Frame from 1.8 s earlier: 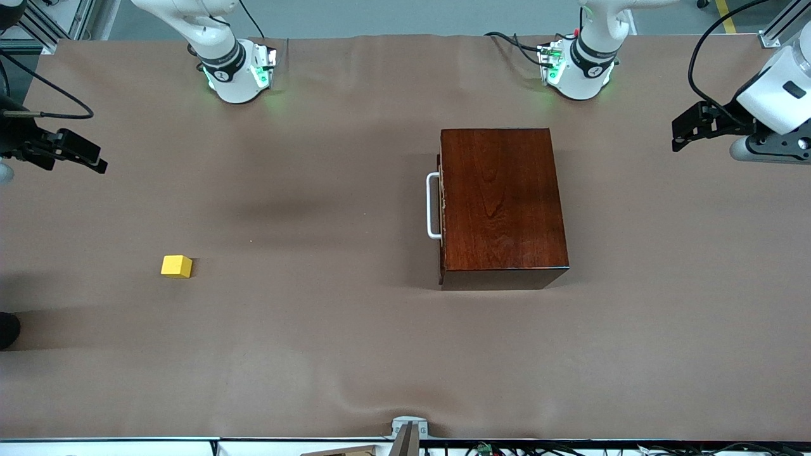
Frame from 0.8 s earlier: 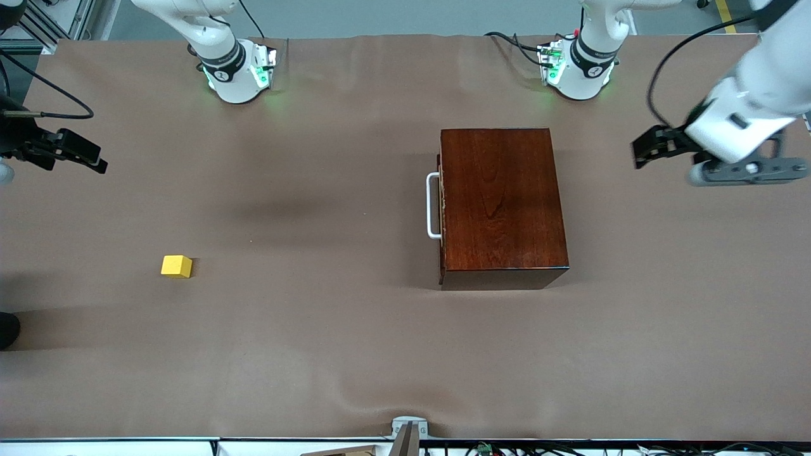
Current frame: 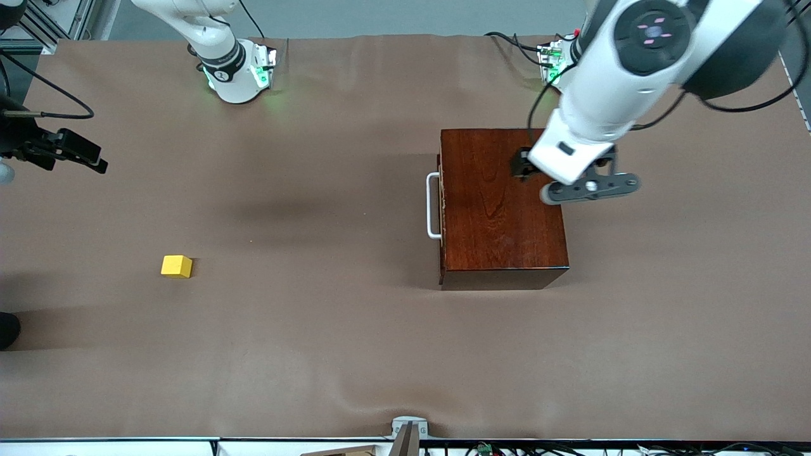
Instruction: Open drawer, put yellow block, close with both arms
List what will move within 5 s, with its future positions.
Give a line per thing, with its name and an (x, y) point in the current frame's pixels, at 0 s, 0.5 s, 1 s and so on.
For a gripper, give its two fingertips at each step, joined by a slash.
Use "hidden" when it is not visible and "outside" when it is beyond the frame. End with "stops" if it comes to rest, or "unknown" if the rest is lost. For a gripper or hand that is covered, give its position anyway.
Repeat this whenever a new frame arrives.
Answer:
robot's left gripper: (522, 178)/(571, 172) (451, 197)/(496, 187) (398, 212)/(438, 201) (384, 207)/(423, 197) (384, 208)/(422, 197) (386, 207)/(422, 198) (393, 205)/(429, 198) stops

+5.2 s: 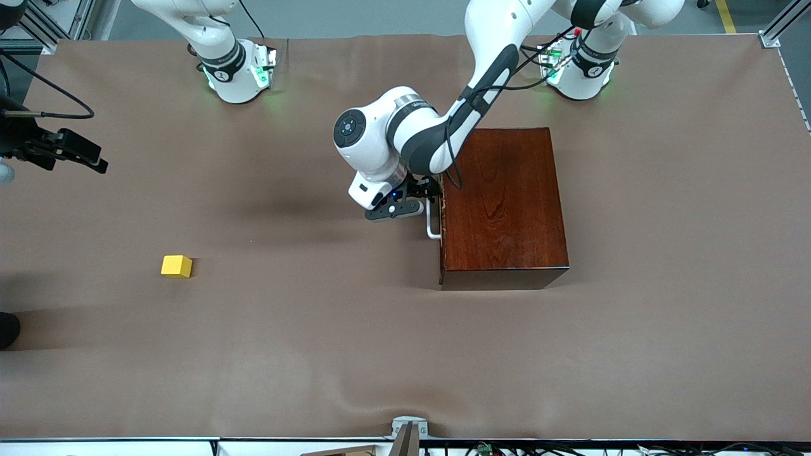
wooden drawer with white handle: (490, 208) (488, 208) (480, 208) (469, 208) (466, 208) (464, 209) (460, 209) (456, 209) (447, 209) (436, 209) (427, 209)
robot's left gripper: (398, 206)/(431, 199) (394, 208)/(427, 201) (385, 210)/(419, 203) (373, 212)/(407, 205) (369, 213)/(404, 206) (368, 213)/(403, 207) (366, 214)/(401, 207) (358, 213)/(393, 207) (350, 212)/(385, 207) (328, 208)/(365, 207) (329, 208)/(365, 206)

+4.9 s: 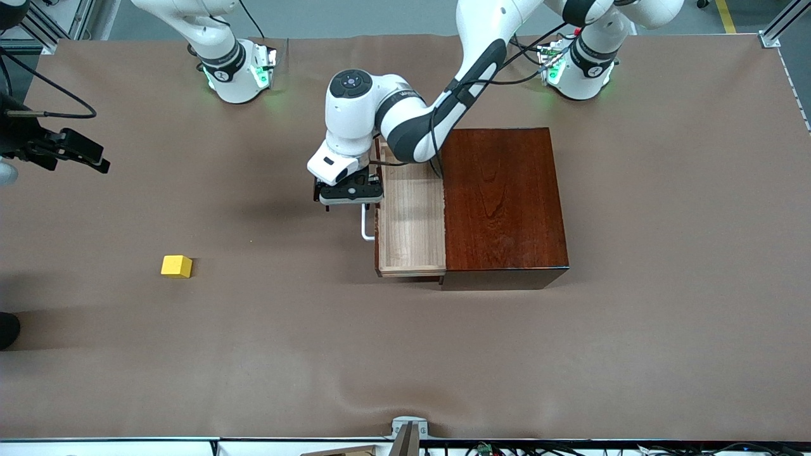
yellow block: (176, 266) (176, 266) (176, 266) (176, 266) (176, 266) (176, 266) (176, 266) (176, 266) (176, 266) (174, 266) (155, 260)
robot's left gripper: (328, 208)/(364, 206) (335, 206)/(371, 203) (326, 200)/(365, 198) (366, 204)/(411, 195) (452, 222)/(496, 203) (551, 225)/(596, 206) (651, 211)/(700, 198) (675, 189)/(729, 186) (682, 163)/(737, 167) (676, 158)/(729, 162) (675, 162)/(728, 166)
robot's right gripper: (57, 166)/(105, 168) (57, 166)/(105, 168) (57, 166)/(105, 168) (56, 166)/(104, 168) (23, 175)/(72, 177) (60, 238)/(104, 238) (111, 267)/(149, 267) (141, 270)/(175, 267) (151, 272)/(184, 271) (161, 273)/(181, 272) (145, 268)/(166, 266)

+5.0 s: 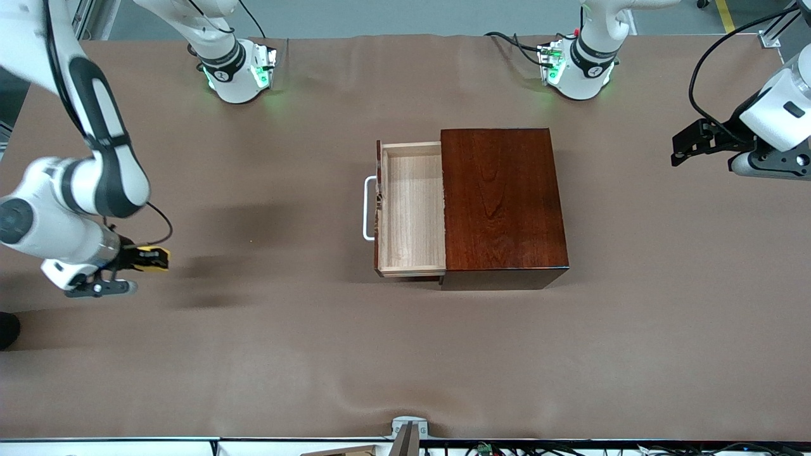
yellow block: (153, 260) (142, 230) (239, 210) (341, 200) (411, 204) (412, 222) (412, 231) stops
robot's left gripper: (674, 162)/(727, 167) (673, 164)/(726, 168) (672, 166)/(724, 170) (671, 167)/(723, 171) (669, 168)/(721, 172) (669, 169)/(721, 173) (650, 173)/(701, 174) (649, 175)/(700, 175) (646, 177)/(695, 173) (589, 184)/(634, 171) (507, 191)/(545, 168)
robot's right gripper: (141, 266)/(163, 264) (122, 244)/(149, 239) (224, 232)/(251, 226) (330, 208)/(356, 204) (394, 213)/(418, 211) (397, 226)/(421, 225) (400, 234)/(422, 234) (396, 235)/(426, 236) (387, 223)/(426, 224) (352, 188)/(398, 191) (199, 189)/(251, 189)

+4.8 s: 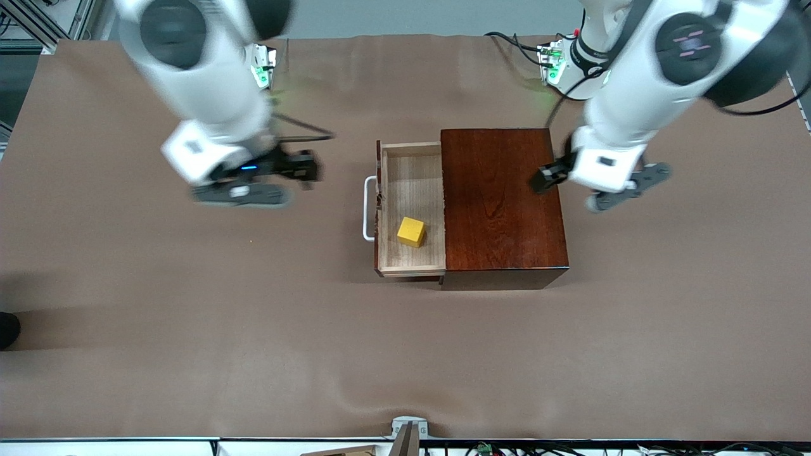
yellow block: (411, 232) (411, 232) (411, 232) (411, 232) (411, 232) (411, 232) (411, 232) (413, 231) (426, 231) (441, 231) hidden
wooden drawer with white handle: (427, 209) (427, 209) (427, 209) (427, 209) (427, 209) (427, 209) (427, 209) (430, 209) (442, 209) (457, 209) (475, 208)
robot's left gripper: (539, 190)/(579, 170) (452, 190)/(484, 163) (393, 198)/(416, 166) (368, 211)/(377, 179) (359, 220)/(365, 187) (362, 222)/(364, 189) (365, 224)/(367, 191) (371, 220)/(372, 187) (387, 222)/(387, 188) (403, 222)/(401, 188) (422, 221)/(420, 187)
robot's right gripper: (256, 183)/(306, 184) (105, 185)/(159, 185) (41, 176)/(93, 179) (35, 176)/(88, 180) (36, 176)/(88, 179) (38, 176)/(90, 179) (45, 176)/(96, 179) stops

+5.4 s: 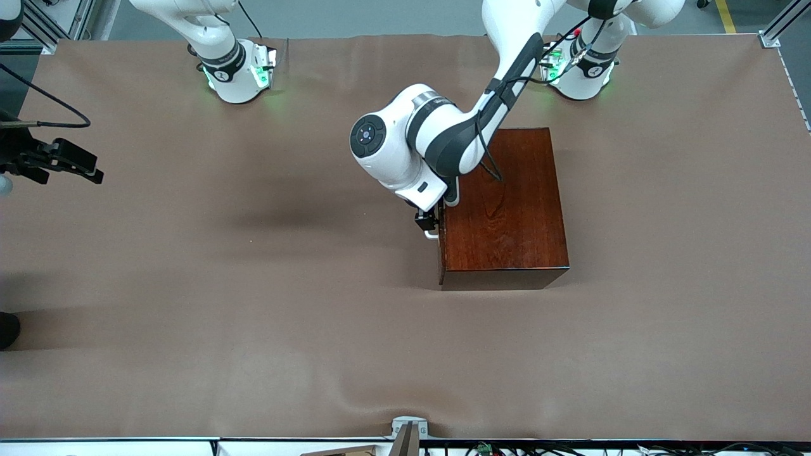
robot's left gripper: (435, 222)/(433, 187) (439, 222)/(438, 188) (432, 224)/(432, 190) (453, 232)/(450, 193) (557, 272)/(548, 227) (653, 279)/(643, 230) (704, 255)/(698, 206) (712, 218)/(721, 174) (691, 198)/(716, 162) (684, 183)/(725, 161) (682, 173)/(731, 162)

